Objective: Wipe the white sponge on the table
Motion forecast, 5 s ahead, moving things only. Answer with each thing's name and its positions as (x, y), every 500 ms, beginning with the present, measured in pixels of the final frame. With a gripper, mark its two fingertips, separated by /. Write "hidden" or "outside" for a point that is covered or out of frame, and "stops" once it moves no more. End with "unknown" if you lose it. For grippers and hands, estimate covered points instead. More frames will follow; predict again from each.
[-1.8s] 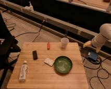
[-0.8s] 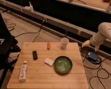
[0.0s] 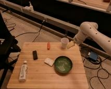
white sponge: (49, 62) (49, 62) (49, 62) (49, 62) (49, 62) (49, 62) (49, 62) (49, 63) (46, 66) (45, 68) (45, 70)
robot's right gripper: (69, 49)/(77, 46) (68, 49)/(77, 45) (57, 52)/(64, 45) (48, 58)/(55, 52) (47, 60)/(54, 53) (44, 66)/(50, 58) (45, 65)/(50, 57) (45, 65)/(49, 60) (45, 62)/(46, 61) (42, 63)/(43, 62) (42, 66)/(42, 65)

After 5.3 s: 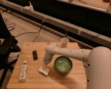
white sponge: (44, 71) (48, 68) (44, 70) (41, 72) (42, 71) (46, 68) (40, 69) (40, 73) (46, 72) (45, 67) (40, 69)
robot's right gripper: (45, 67)/(45, 67) (48, 65)/(48, 64) (41, 62)/(41, 61) (37, 66)/(37, 65) (46, 70)/(46, 69) (47, 65)/(47, 64) (38, 64)/(38, 63) (39, 71)/(40, 70) (49, 68)/(49, 68) (45, 62)/(45, 62) (38, 66)/(39, 66)

